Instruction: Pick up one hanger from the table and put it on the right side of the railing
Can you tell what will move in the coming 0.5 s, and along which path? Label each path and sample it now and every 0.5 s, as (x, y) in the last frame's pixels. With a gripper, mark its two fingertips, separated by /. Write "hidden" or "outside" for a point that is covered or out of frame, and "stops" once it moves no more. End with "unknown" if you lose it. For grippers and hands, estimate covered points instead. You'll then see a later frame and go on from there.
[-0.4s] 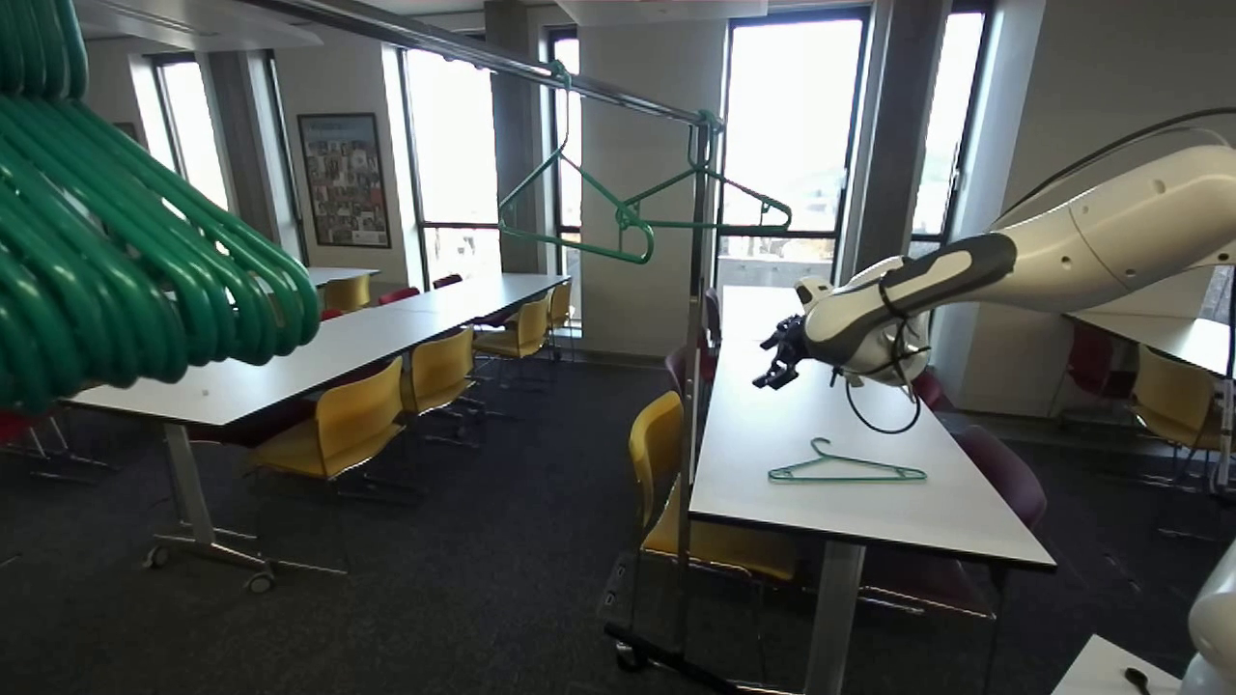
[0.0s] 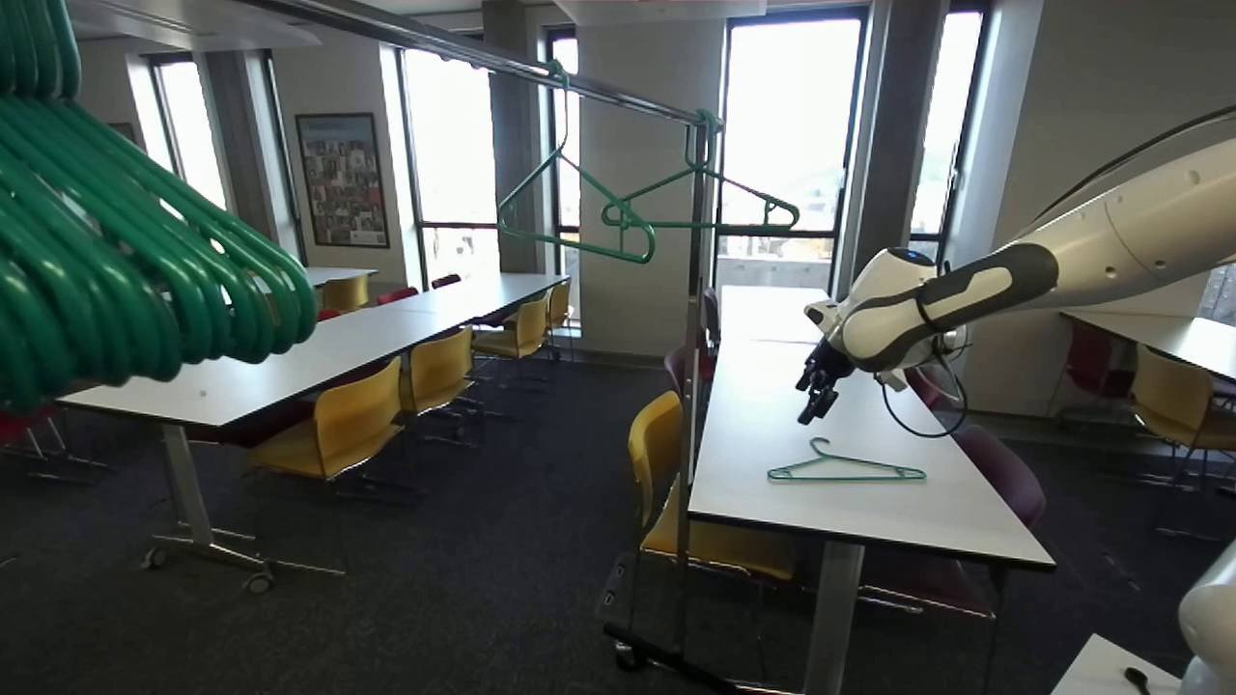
gripper: (798, 388)/(800, 419) (805, 429)/(822, 452)

